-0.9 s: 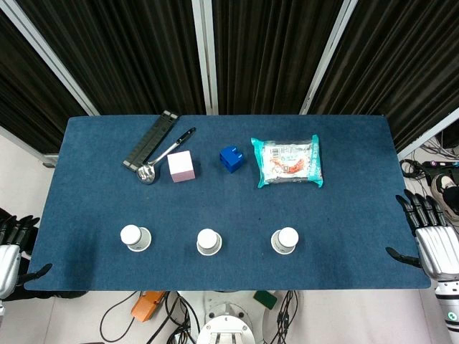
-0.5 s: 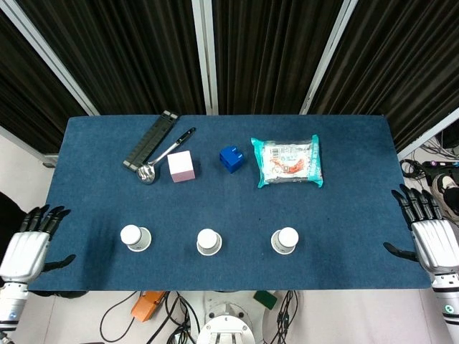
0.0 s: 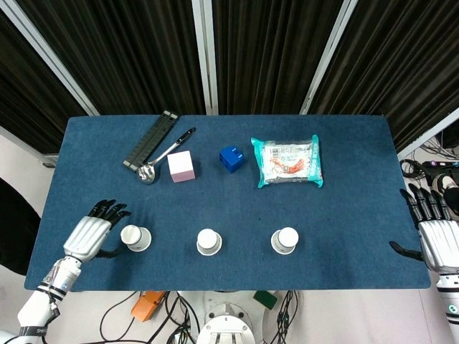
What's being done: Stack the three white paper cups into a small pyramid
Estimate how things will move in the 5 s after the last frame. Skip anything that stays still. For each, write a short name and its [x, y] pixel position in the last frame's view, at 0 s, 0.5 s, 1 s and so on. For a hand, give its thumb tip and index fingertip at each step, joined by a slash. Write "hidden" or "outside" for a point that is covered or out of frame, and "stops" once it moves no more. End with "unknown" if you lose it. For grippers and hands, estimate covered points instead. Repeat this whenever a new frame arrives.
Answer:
white paper cup: [136, 237] [136, 237] [145, 238] [163, 240] [180, 240] [186, 242] stops
white paper cup: [285, 240] [285, 240] [285, 240] [285, 240] [285, 240] [285, 240] [285, 240] [285, 240] [285, 240] [282, 239] [258, 233]
left robot hand: [122, 249]/[131, 213] [125, 249]/[133, 219] [136, 247]/[144, 222] [154, 248]/[163, 224] [171, 247]/[181, 224] [177, 249]/[187, 226] [175, 248]/[186, 219] [129, 237]/[136, 202] [118, 242]/[122, 206] [113, 240]/[117, 206] [104, 242]/[105, 206]
right robot hand: [389, 242]/[400, 189] [390, 243]/[402, 190] [391, 244]/[403, 191] [393, 245]/[407, 192] [397, 246]/[411, 193] [398, 248]/[413, 195] [384, 253]/[391, 200] [336, 258]/[318, 211] [301, 246]/[284, 221] [291, 246]/[275, 223] [269, 241]/[252, 219]

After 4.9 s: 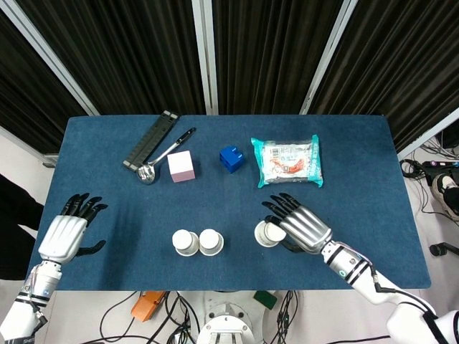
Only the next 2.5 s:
white paper cup: [270, 233] [213, 235] [201, 236] [191, 236] stops
left robot hand: [105, 242]/[108, 206] [96, 245]/[97, 209] [93, 246]/[93, 210] [91, 246]/[90, 211] [85, 244]/[83, 209] [54, 239]/[34, 208]
right robot hand: [280, 242]/[265, 219] [224, 240]/[204, 219] [211, 242]/[189, 221] [200, 243]/[176, 222] [207, 229]/[176, 201] [323, 210]/[314, 163]

